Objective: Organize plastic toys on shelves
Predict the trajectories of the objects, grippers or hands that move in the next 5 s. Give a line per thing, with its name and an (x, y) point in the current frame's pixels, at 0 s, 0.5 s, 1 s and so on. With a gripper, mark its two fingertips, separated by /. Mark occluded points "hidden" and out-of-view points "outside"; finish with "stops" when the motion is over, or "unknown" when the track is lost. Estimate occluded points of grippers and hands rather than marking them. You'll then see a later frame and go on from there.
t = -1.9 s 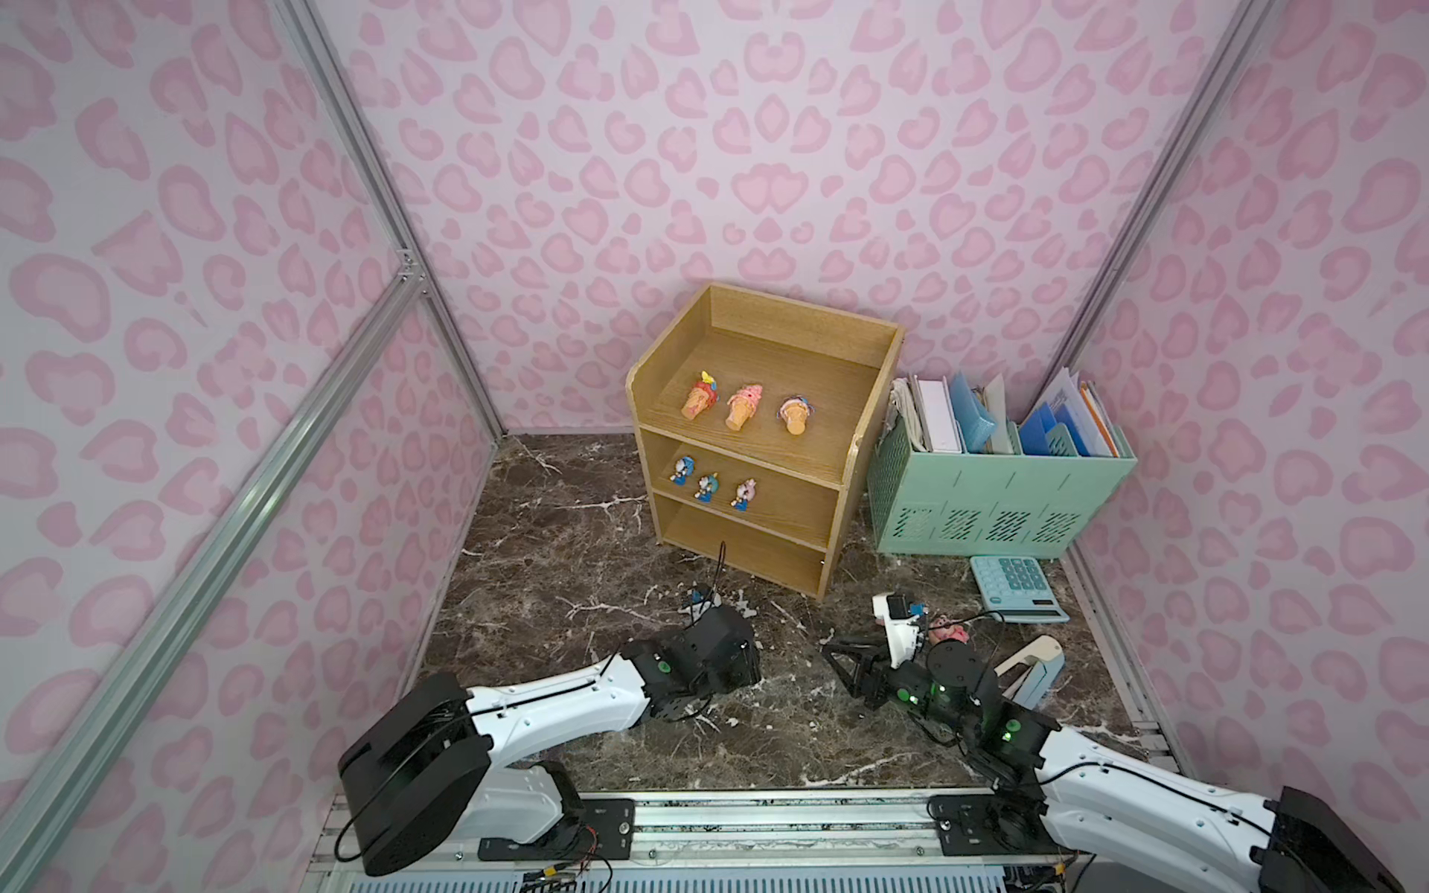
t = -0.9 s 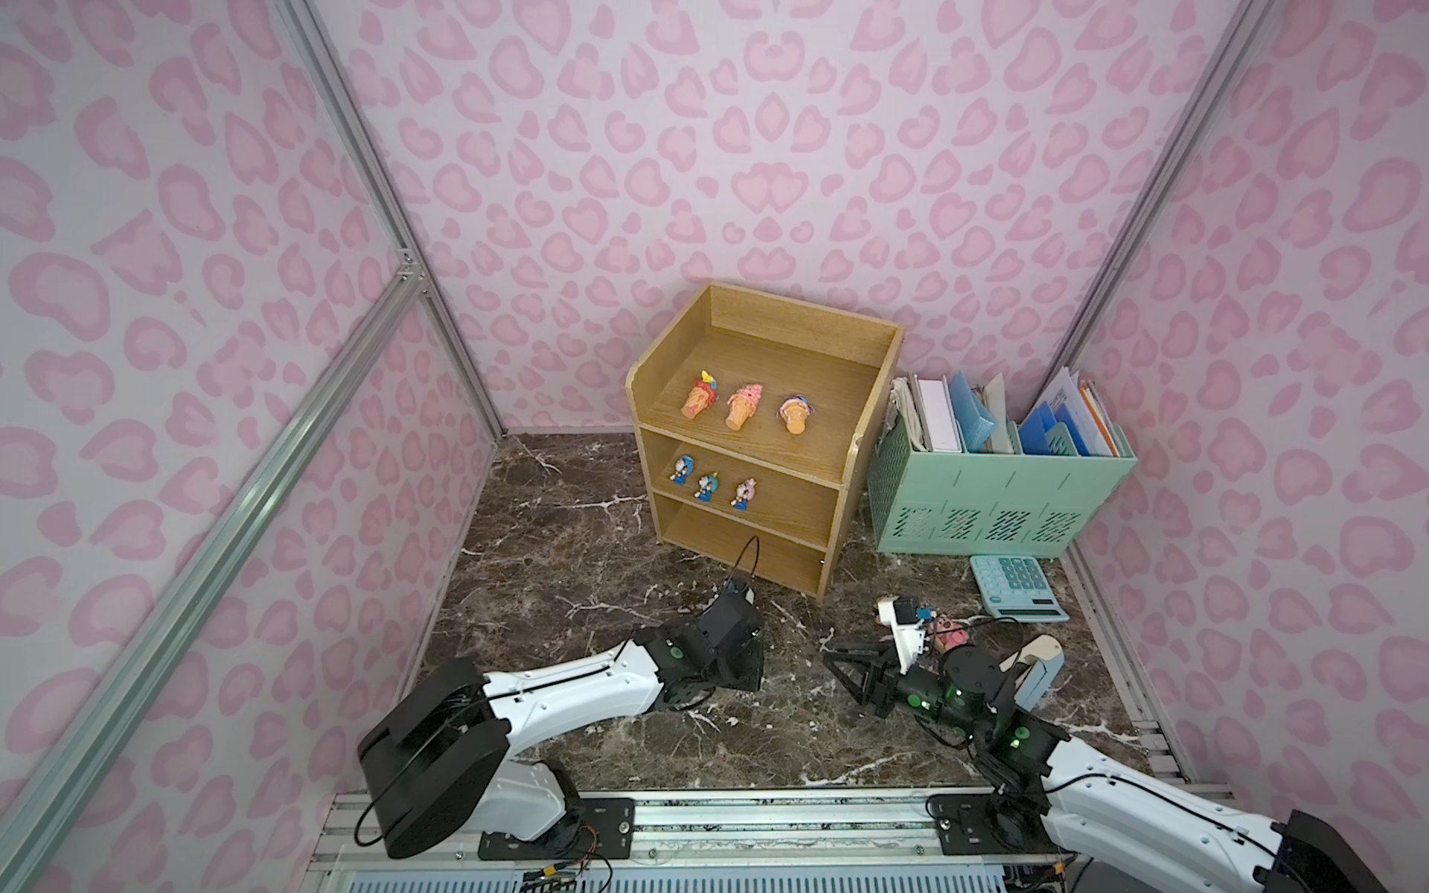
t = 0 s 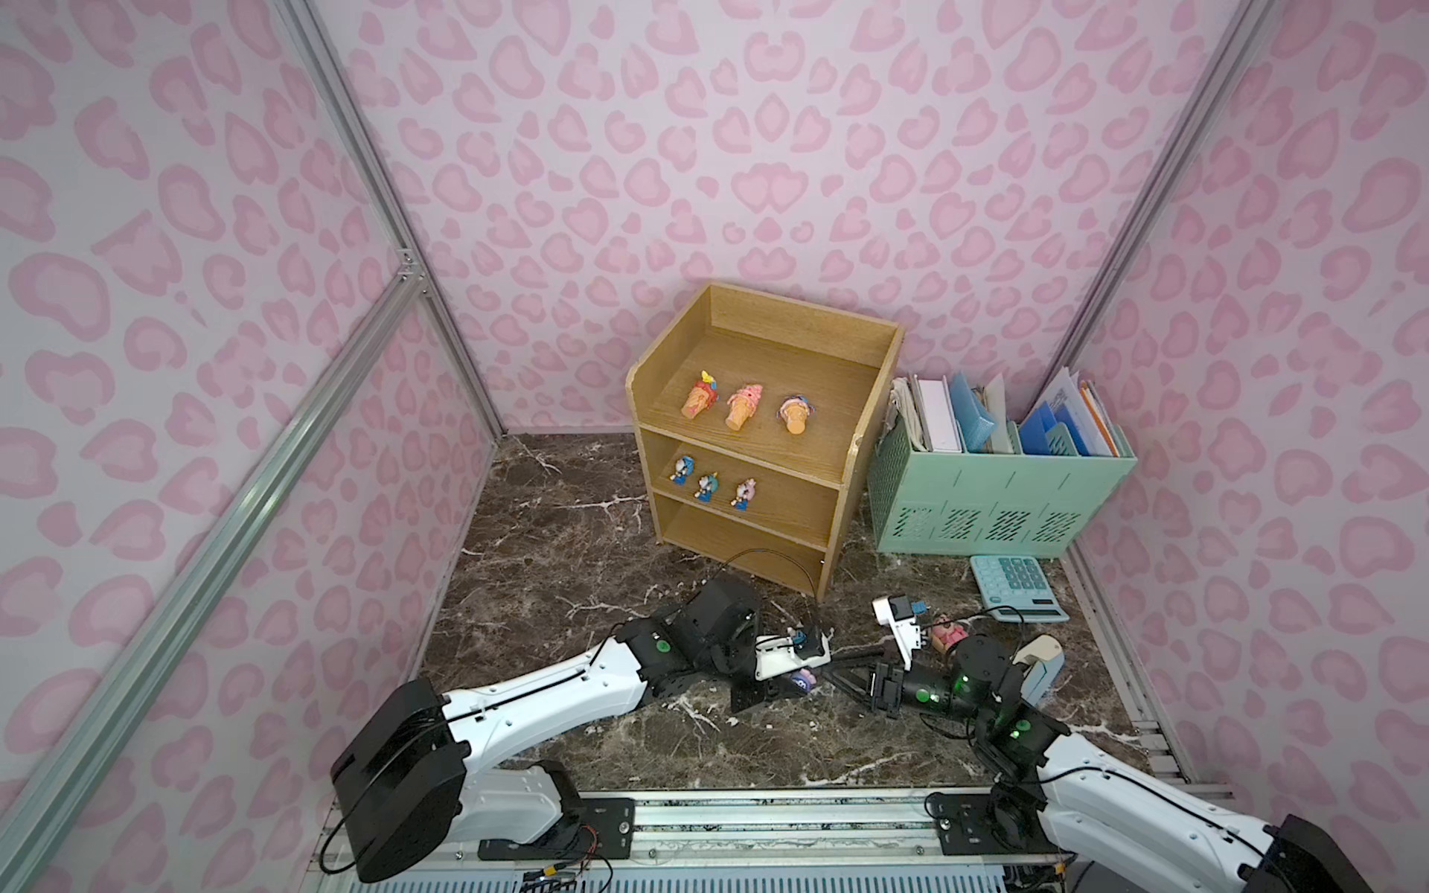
blue and purple cat figurine: (799, 679) (799, 683) (797, 685) (802, 687) (812, 679) (807, 659) (801, 653) (799, 652) (797, 652) (795, 645) hidden
robot's left gripper: (802, 673)/(803, 693) (802, 679)/(803, 699) (801, 681)/(802, 701) (800, 678)/(802, 698) (765, 633)/(780, 683) (765, 651)/(781, 703) (792, 634)/(805, 674) (785, 630)/(796, 661) (790, 640)/(797, 661) (787, 632)/(794, 650) (758, 544)/(773, 557)
robot's right gripper: (822, 670)/(828, 662) (811, 687)/(814, 676) (805, 684)/(806, 679) (807, 681)/(808, 679) (828, 664)/(829, 663) (823, 645)/(823, 646) (815, 641)/(815, 642) (809, 641)/(810, 642) (805, 643)/(805, 644) (808, 637)/(808, 644) (891, 587)/(894, 595)

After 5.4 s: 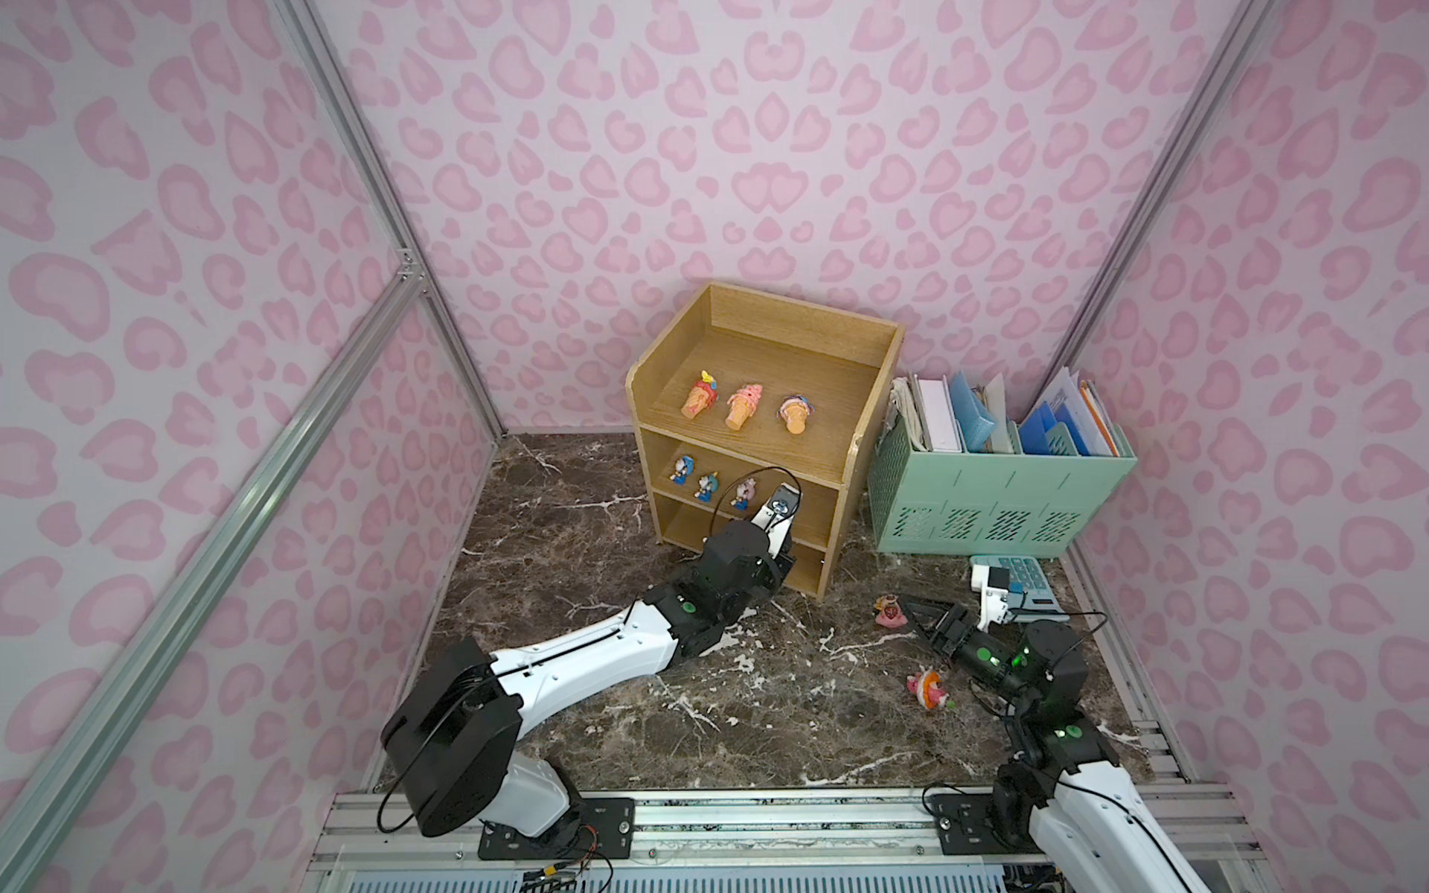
pink bear toy with yellow petals: (891, 612) (891, 612) (891, 612) (891, 612) (891, 612) (891, 612) (891, 612) hidden hidden (886, 609) (813, 676)
robot's left gripper: (772, 515)/(788, 525) (779, 507)/(795, 516) (778, 502)/(800, 513) (770, 502)/(801, 518) (756, 510)/(799, 538) (641, 558)/(691, 554) (622, 639)/(666, 619) (630, 634)/(673, 616) (626, 628)/(670, 611) (642, 627)/(681, 612) (697, 631)/(722, 638)
robot's right gripper: (899, 598)/(903, 607) (905, 600)/(908, 609) (907, 601)/(911, 609) (909, 600)/(913, 609) (910, 601)/(914, 609) (910, 606)/(921, 608) (893, 623)/(911, 627) (879, 607)/(909, 614) (878, 607)/(903, 613) (877, 614)/(896, 615) (813, 699)/(823, 678)

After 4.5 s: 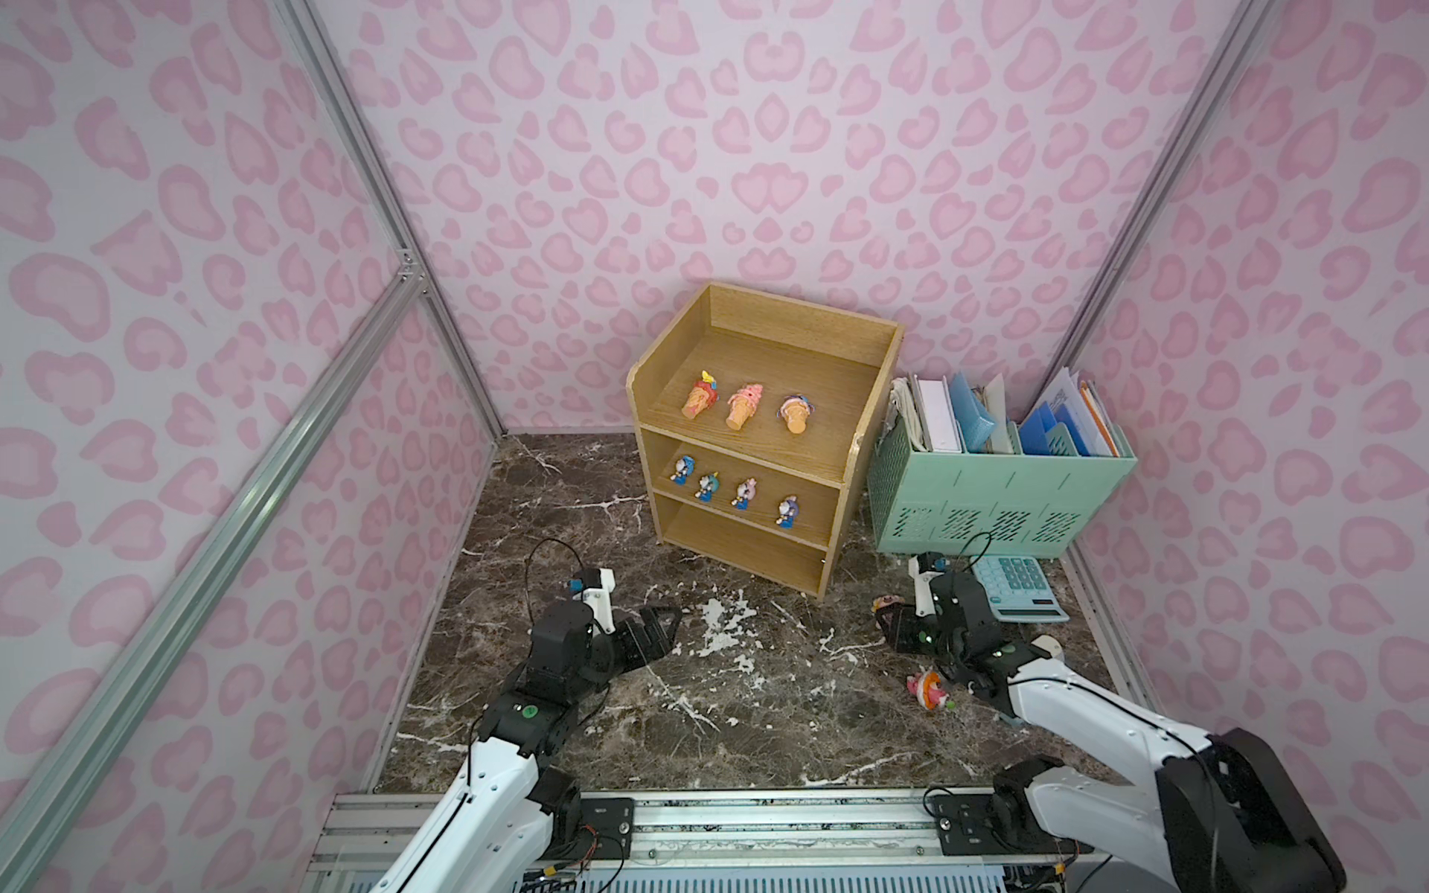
pink bear toy with yellow petals: (886, 609) (813, 676) (790, 668) (784, 647) (781, 641) (777, 638) (772, 644) (752, 669) (731, 698) stops
robot's left gripper: (642, 627)/(681, 612) (697, 631)/(722, 638) (746, 652)/(767, 674) (757, 634)/(779, 653) (777, 636)/(795, 649) (779, 630)/(793, 638) (777, 632)/(789, 638) (741, 653)/(757, 658) (735, 693)/(753, 702) (729, 687)/(753, 701) (711, 671)/(743, 695)
robot's right gripper: (877, 614)/(896, 615) (813, 699)/(823, 678) (791, 693)/(801, 666) (781, 671)/(793, 644) (776, 666)/(788, 639) (772, 663)/(786, 637) (768, 662)/(782, 637) (799, 680)/(822, 641) (838, 658)/(861, 632) stops

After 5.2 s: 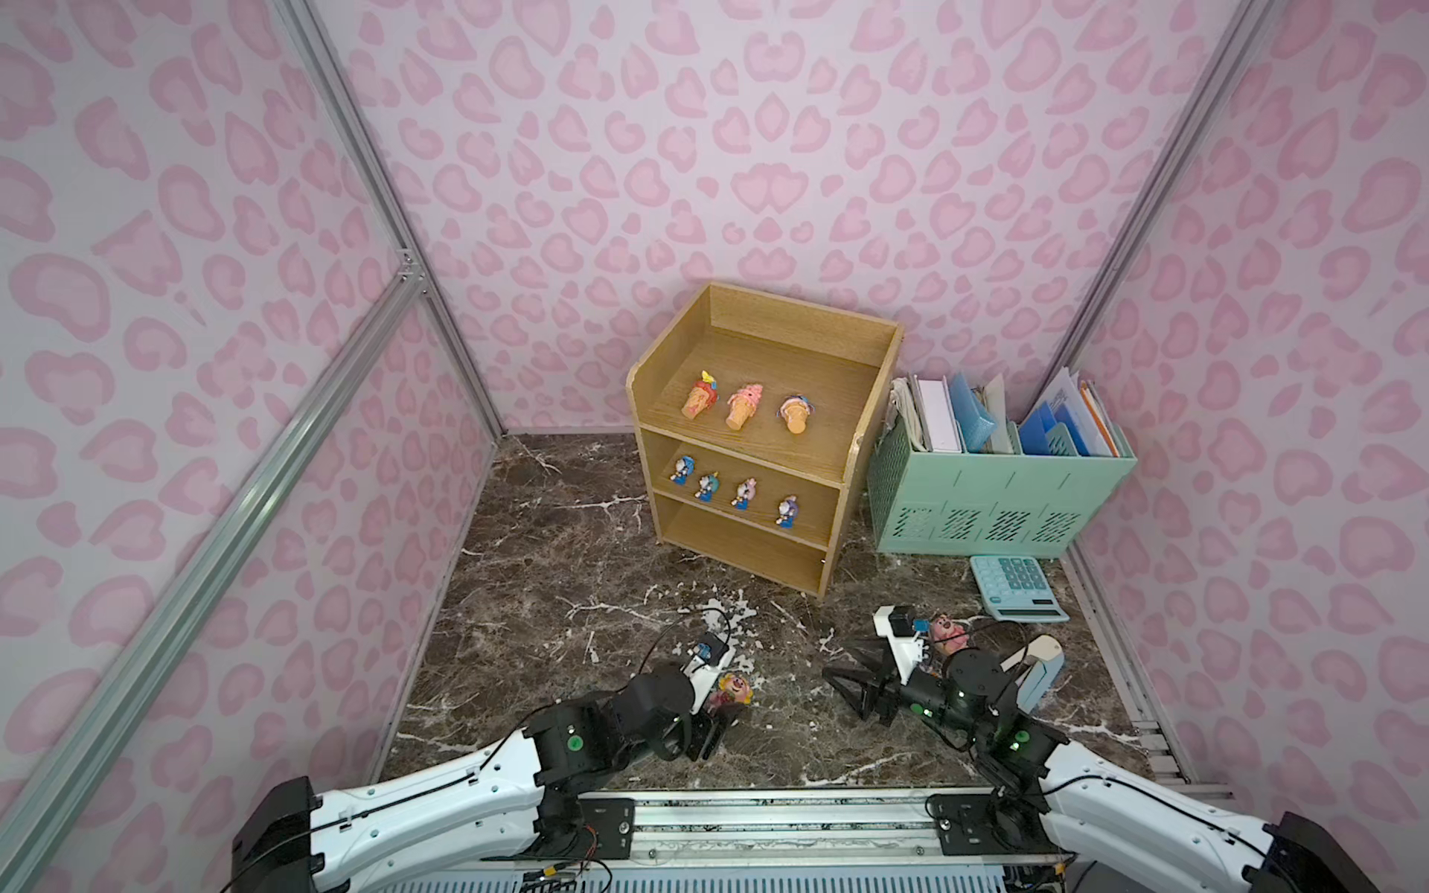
pink bear toy with yellow petals: (730, 692) (730, 692) (730, 692) (730, 692) (733, 692) (729, 676) (717, 620) (708, 554) (707, 529) stops
robot's left gripper: (709, 677)/(741, 706) (702, 697)/(735, 733) (686, 701)/(720, 724) (714, 687)/(741, 726) (720, 684)/(740, 713) (734, 687)/(746, 704) (686, 599)/(706, 610) (692, 558)/(710, 567) (693, 523)/(711, 532) stops
robot's right gripper: (824, 671)/(843, 645) (819, 655)/(839, 631) (823, 649)/(845, 629) (833, 643)/(855, 623) (843, 642)/(864, 621) (844, 641)/(866, 621) (848, 637)/(870, 618) (860, 628)/(883, 609) (866, 625)/(889, 606) (874, 622)/(897, 603) (877, 622)/(901, 602)

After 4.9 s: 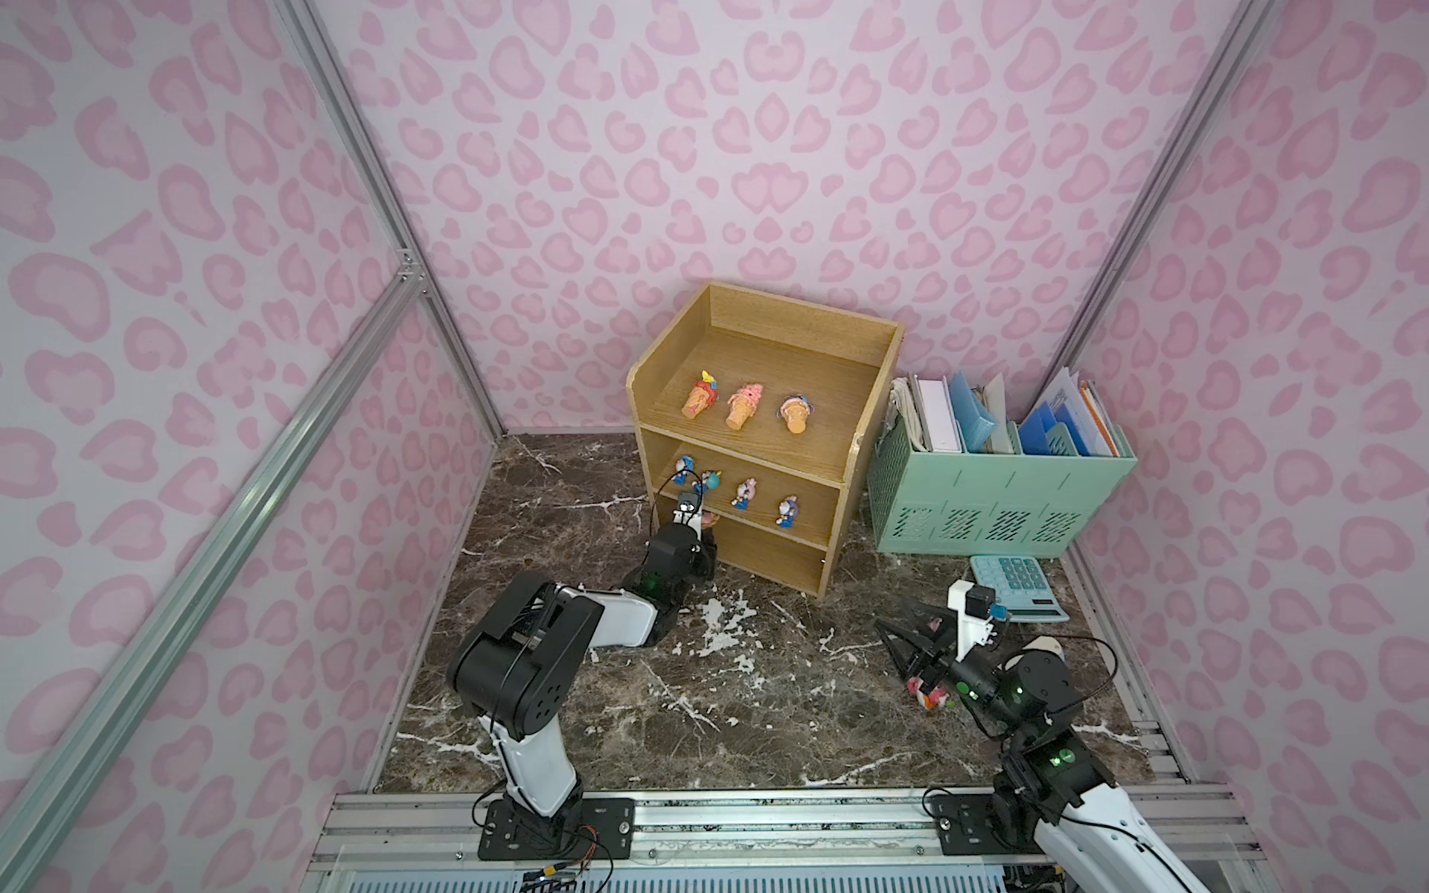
pink bear toy with yellow petals: (703, 522) hidden hidden (692, 569) (692, 571) (693, 572) (693, 569) (690, 566) stops
robot's left gripper: (688, 528)/(707, 531) (680, 524)/(711, 529) (677, 532)/(717, 545) (620, 562)/(663, 551) (658, 617)/(671, 587) (684, 596)/(687, 561) (691, 586)/(693, 557) (692, 576)/(696, 556) (679, 563)/(693, 550) (679, 539)/(696, 532) (660, 580)/(689, 571)
robot's right gripper: (877, 622)/(900, 603) (878, 622)/(901, 602) (880, 624)/(903, 605) (840, 648)/(862, 624) (842, 634)/(866, 610) (850, 630)/(875, 606) (855, 629)/(880, 606) stops

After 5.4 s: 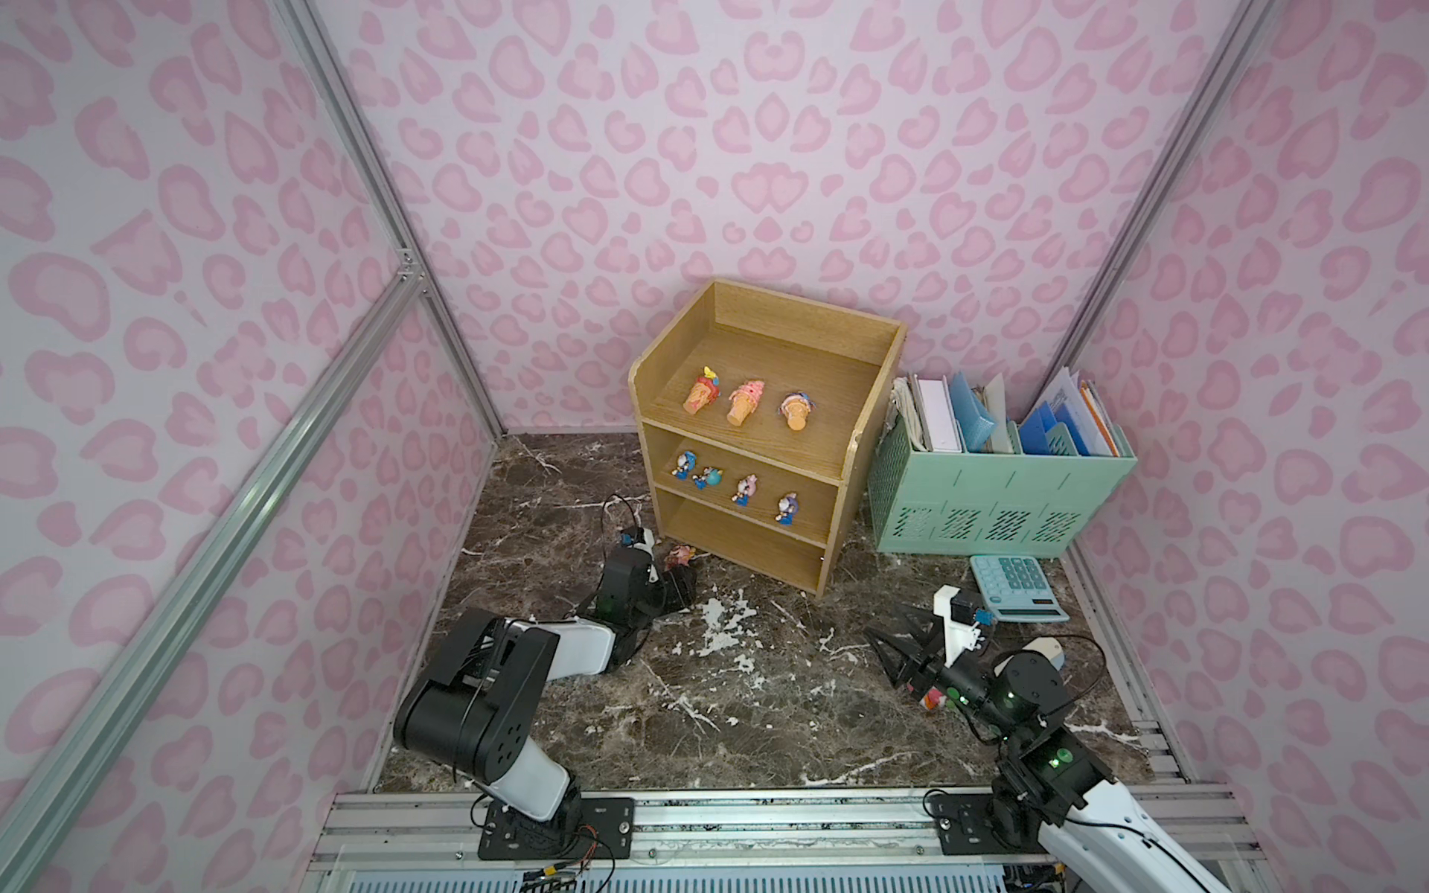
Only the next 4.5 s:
pink bear toy with yellow petals: (681, 558) (681, 556) (683, 551) (685, 552) (687, 553) (688, 554) (695, 555) (702, 562) (710, 570) (718, 566)
robot's left gripper: (665, 581)/(694, 572) (667, 570)/(688, 561) (671, 563)/(687, 557) (673, 545)/(692, 542) (668, 553)/(698, 554) (674, 562)/(703, 568) (677, 560)/(699, 565) (689, 567)/(710, 575) (698, 579)/(718, 588) (706, 574)/(719, 581)

